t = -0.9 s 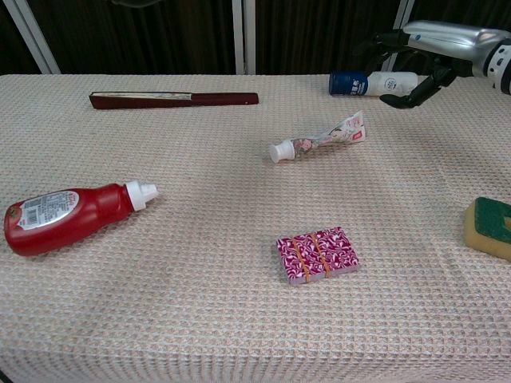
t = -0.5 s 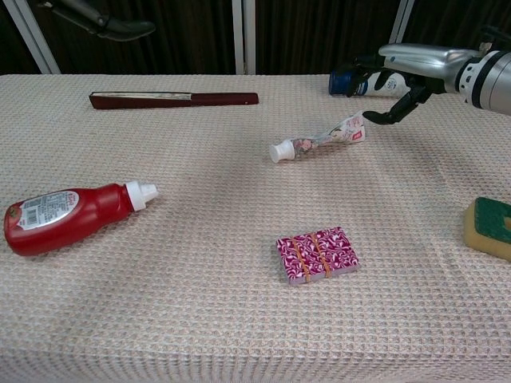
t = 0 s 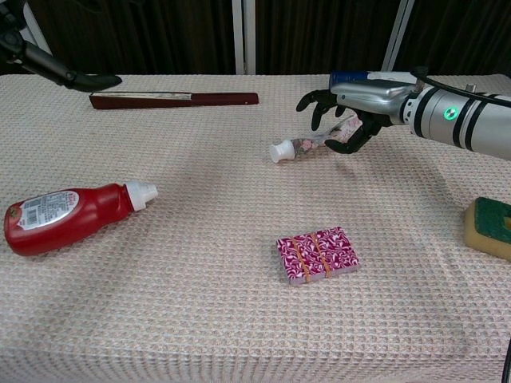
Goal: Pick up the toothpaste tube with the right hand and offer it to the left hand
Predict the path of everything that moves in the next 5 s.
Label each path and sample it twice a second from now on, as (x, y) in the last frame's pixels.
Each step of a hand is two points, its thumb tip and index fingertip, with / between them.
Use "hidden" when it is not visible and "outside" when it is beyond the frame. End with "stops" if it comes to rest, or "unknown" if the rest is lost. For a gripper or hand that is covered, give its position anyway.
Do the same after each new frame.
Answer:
white and pink toothpaste tube: (322, 140) (332, 152) (338, 157) (339, 157) (341, 158) (351, 161) (355, 150) (337, 129) (286, 108) (256, 102) (248, 105)
left robot hand: (121, 80)/(142, 0) (113, 90)/(133, 10) (109, 95)/(127, 16) (103, 95)/(120, 18) (91, 98)/(109, 22) (95, 101)/(113, 26) (94, 100)/(112, 24) (121, 105)/(142, 29) (174, 98)/(197, 30) (194, 94)/(215, 41) (190, 91)/(209, 56)
right robot hand: (326, 143)/(298, 109) (347, 167)/(315, 132) (367, 164)/(332, 124) (359, 158)/(323, 118) (353, 168)/(325, 144) (359, 162)/(346, 148) (353, 152)/(349, 138) (334, 130)/(335, 115) (286, 111)/(291, 94) (258, 108)/(263, 89) (252, 110)/(256, 91)

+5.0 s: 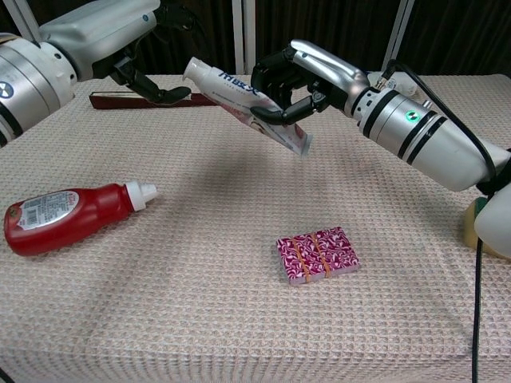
white and pink toothpaste tube: (248, 105) (248, 104) (245, 105) (243, 105) (241, 107) (244, 111) (246, 120) (242, 125) (239, 125) (276, 134) (303, 140)
left robot hand: (190, 91)/(209, 56) (191, 87)/(208, 54) (192, 84)/(208, 49) (192, 81)/(206, 48) (188, 83)/(201, 54) (185, 85)/(197, 62) (182, 89)/(199, 69) (182, 73)/(198, 69) (181, 69)/(206, 60) (125, 58)/(145, 25) (82, 49)/(97, 0)
right robot hand: (252, 110)/(256, 91) (252, 110)/(256, 91) (248, 111)/(253, 92) (246, 111)/(251, 91) (244, 114)/(249, 93) (249, 118)/(252, 98) (250, 125)/(253, 106) (246, 132)/(248, 112) (243, 133)/(245, 112) (276, 139)/(276, 122) (301, 144)/(300, 129)

